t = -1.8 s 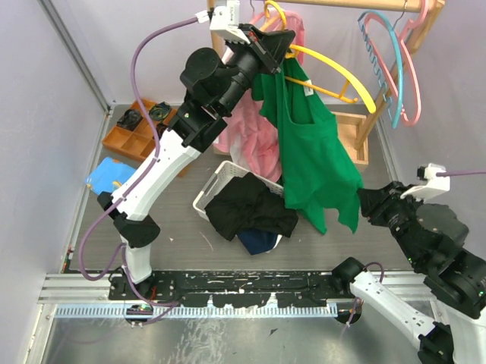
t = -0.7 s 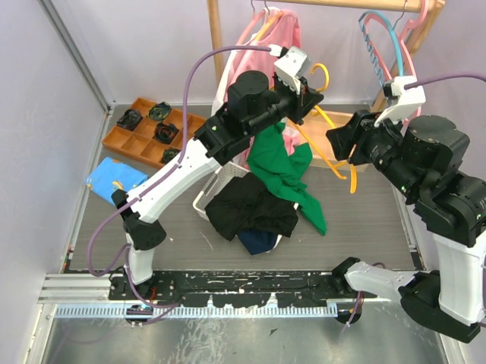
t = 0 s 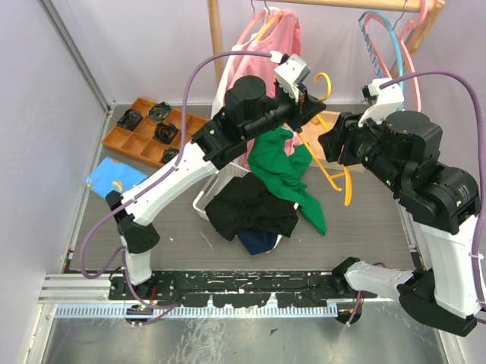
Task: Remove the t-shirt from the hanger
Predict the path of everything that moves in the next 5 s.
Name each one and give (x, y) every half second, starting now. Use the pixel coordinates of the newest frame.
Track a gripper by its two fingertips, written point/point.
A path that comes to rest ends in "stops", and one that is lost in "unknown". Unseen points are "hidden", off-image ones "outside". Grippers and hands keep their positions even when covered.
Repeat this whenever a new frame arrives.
yellow plastic hanger: (317, 141) (324, 124) (332, 106) (336, 85) (339, 62) (340, 50) (339, 51) (341, 54) (338, 53) (338, 50) (343, 53)
robot's left gripper: (323, 104)/(323, 104) (322, 100)/(322, 100) (308, 93)/(327, 107) (259, 96)/(284, 111) (237, 103)/(265, 120) (231, 109)/(259, 127) (228, 111)/(257, 129) (226, 113)/(255, 129) (217, 122)/(246, 136) (215, 125)/(244, 138) (213, 125)/(242, 135)
robot's right gripper: (321, 137)/(338, 134) (321, 139)/(325, 139) (333, 128)/(337, 128) (330, 88)/(334, 89) (339, 68)/(342, 69) (340, 52)/(343, 52) (336, 60)/(340, 61) (339, 77)/(360, 81) (340, 108)/(357, 109) (315, 155)/(329, 156) (285, 160)/(300, 161)

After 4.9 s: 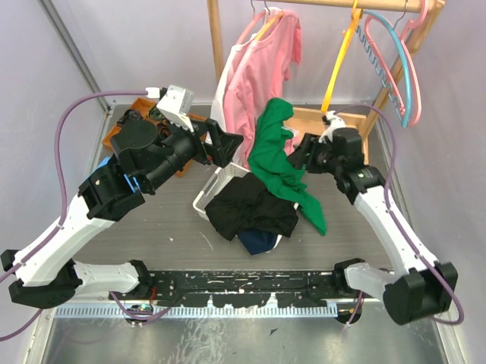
green t-shirt: (281, 163) (281, 163) (281, 163) (282, 165) (284, 165) (281, 144) (262, 135) (240, 165) (255, 198) (254, 204) (250, 204)
robot's left gripper: (213, 125)/(242, 135) (209, 126)/(239, 134) (205, 123)/(236, 129) (199, 123)/(231, 129) (193, 124)/(224, 132) (193, 126)/(223, 135) (179, 127)/(210, 135) (169, 127)/(200, 135) (173, 129)/(204, 137) (168, 133)/(198, 140) (167, 136)/(198, 143)
robot's right gripper: (288, 159)/(303, 161) (272, 162)/(289, 164) (263, 159)/(278, 161) (270, 161)/(271, 161) (276, 148)/(277, 148) (289, 99)/(290, 99) (262, 97)/(262, 97) (251, 151)/(251, 151) (264, 179)/(265, 179) (241, 206)/(242, 206) (234, 208)/(238, 207)

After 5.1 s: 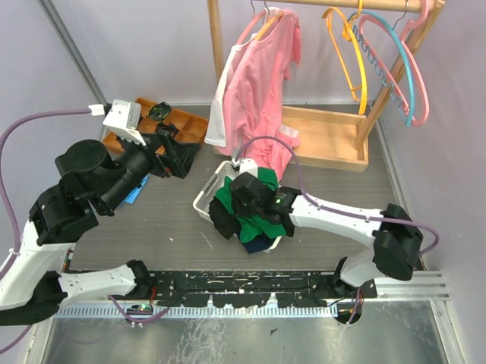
pink t-shirt: (263, 97) (263, 97) (263, 97) (263, 97) (263, 97) (266, 97) (271, 97) (276, 97) (281, 97) (288, 101) (295, 110)
orange hanger with metal hook: (266, 34) (266, 34) (266, 34) (266, 34) (266, 34) (267, 36) (271, 37) (276, 37) (281, 38) (291, 41) (300, 50)
robot's left gripper: (169, 136)/(199, 143) (182, 132)/(213, 140) (174, 132)/(204, 139) (168, 134)/(197, 141) (169, 134)/(198, 142) (166, 133)/(196, 140) (168, 132)/(198, 140) (168, 132)/(198, 140) (169, 132)/(200, 139) (171, 129)/(202, 136) (195, 111)/(227, 120)
robot's right gripper: (234, 206)/(243, 203) (236, 154)/(251, 151) (238, 86)/(259, 89) (237, 72)/(256, 76) (236, 64)/(253, 69) (241, 66)/(256, 72) (254, 69)/(266, 73) (262, 69)/(266, 70) (269, 60)/(274, 61) (280, 51)/(285, 52) (290, 77)/(295, 77)

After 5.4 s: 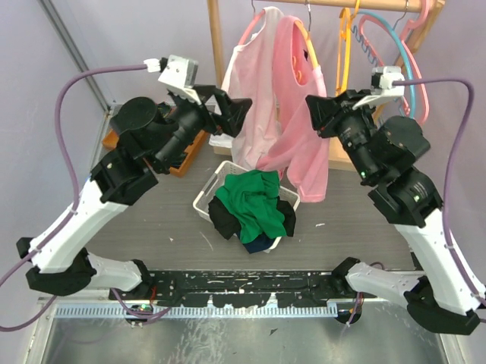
pink t-shirt: (300, 116) (300, 125) (300, 134) (299, 139) (297, 136) (297, 131) (295, 134) (295, 135) (295, 136) (293, 132) (289, 128)
orange hanger with metal hook: (307, 56) (305, 68) (304, 81) (302, 88) (301, 86) (302, 84) (300, 87) (300, 88) (299, 89) (289, 81) (285, 75)
robot's left gripper: (217, 88)/(251, 99) (253, 73)/(285, 83) (253, 60)/(284, 65) (266, 60)/(281, 62) (290, 64)/(290, 64) (276, 69)/(295, 81) (285, 58)/(308, 72) (297, 57)/(304, 62) (300, 60)/(300, 60) (286, 47)/(286, 47) (281, 40)/(281, 40)
robot's right gripper: (309, 96)/(314, 96) (311, 117)/(315, 116) (314, 126)/(318, 125) (312, 128)/(316, 127) (311, 122)/(315, 121) (308, 115)/(312, 115) (303, 119)/(307, 118) (304, 123)/(308, 122) (304, 125)/(308, 124) (306, 136)/(318, 134) (312, 156)/(324, 153)

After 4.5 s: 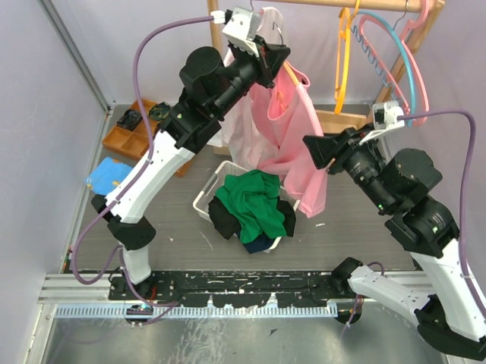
pink t-shirt: (293, 132) (289, 127) (286, 131) (283, 135) (279, 139) (279, 135) (278, 135) (276, 138) (275, 145) (274, 150) (274, 152)
orange hanger with metal hook: (289, 81) (285, 74) (282, 78) (280, 81) (277, 85) (272, 84) (270, 83) (271, 87) (274, 93) (276, 97) (277, 100)
robot's left gripper: (286, 47)/(286, 47) (281, 40)/(281, 40) (278, 41)/(278, 41) (272, 38)/(272, 38) (267, 35)/(267, 35) (264, 33)/(264, 33) (259, 30)/(259, 30) (263, 40)/(263, 40) (269, 49)/(269, 49) stops
robot's right gripper: (306, 136)/(318, 134) (312, 155)/(324, 153) (316, 171)/(316, 171) (311, 189)/(311, 189) (305, 198)/(305, 198) (302, 200)/(302, 200) (302, 199)/(302, 199) (302, 174)/(311, 174) (292, 160)/(302, 156) (288, 168)/(298, 164) (291, 172)/(291, 172)

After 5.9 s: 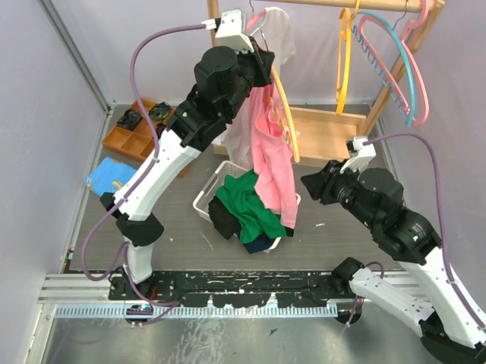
pink t-shirt: (273, 155) (271, 161) (271, 162) (273, 162) (273, 162) (274, 162) (276, 155) (282, 148) stops
orange hanger with metal hook: (279, 104) (282, 138) (285, 142) (288, 143) (295, 146) (301, 149) (312, 146) (319, 139) (321, 138) (323, 138) (325, 138)
robot's left gripper: (271, 53)/(271, 53) (286, 82)/(286, 82) (289, 86)/(289, 86) (293, 88)/(293, 88) (297, 91)/(297, 91) (297, 93)/(300, 94) (274, 81)/(292, 87) (274, 103)/(300, 116) (279, 100)/(295, 107) (290, 99)/(290, 99) (271, 73)/(271, 73)
robot's right gripper: (302, 177)/(309, 176) (332, 127)/(344, 127) (296, 137)/(308, 136) (293, 138)/(305, 138) (294, 140)/(304, 140) (299, 138)/(303, 138) (309, 139)/(313, 139) (316, 133)/(319, 133) (314, 137)/(318, 136) (317, 138)/(321, 137) (332, 146)/(335, 145)

